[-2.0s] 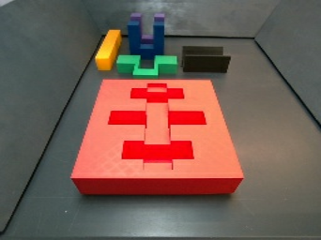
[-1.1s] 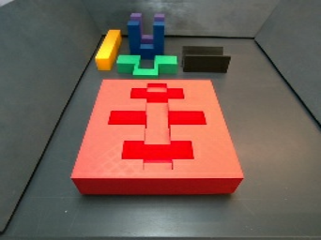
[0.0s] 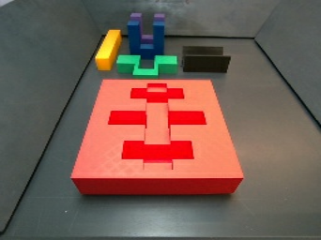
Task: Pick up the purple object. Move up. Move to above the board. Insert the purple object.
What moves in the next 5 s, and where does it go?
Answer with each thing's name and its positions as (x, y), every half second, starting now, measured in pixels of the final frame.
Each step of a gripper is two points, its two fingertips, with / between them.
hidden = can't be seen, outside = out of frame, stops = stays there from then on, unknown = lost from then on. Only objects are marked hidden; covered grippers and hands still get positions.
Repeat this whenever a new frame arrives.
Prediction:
purple U-shaped block: (147, 32) (147, 32) (147, 32) (147, 32) (147, 32) (149, 31) (151, 30) (153, 30) (152, 25) (152, 16) hidden
gripper: (187, 2)/(158, 0) (185, 11)/(157, 10) (179, 15)/(151, 13) (177, 20)/(150, 19) (176, 25)/(149, 23) (168, 27)/(156, 26) (169, 25)/(157, 25) (171, 26)/(159, 25) (172, 23)/(160, 23) outside outside

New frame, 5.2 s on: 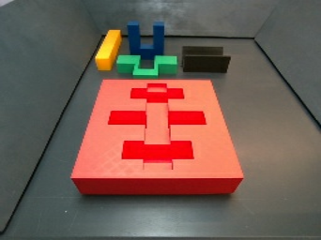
purple U-shaped block: hidden hidden hidden (125, 0) (149, 37) (173, 91) (180, 115) (167, 121) (156, 128) (157, 137) (156, 146)
gripper: outside outside outside outside (200, 23)/(165, 22) (222, 88)/(189, 87) (228, 112)/(195, 111) (215, 120)/(186, 119) (199, 120)/(170, 120) (195, 132)/(167, 133) (193, 141)/(167, 141)

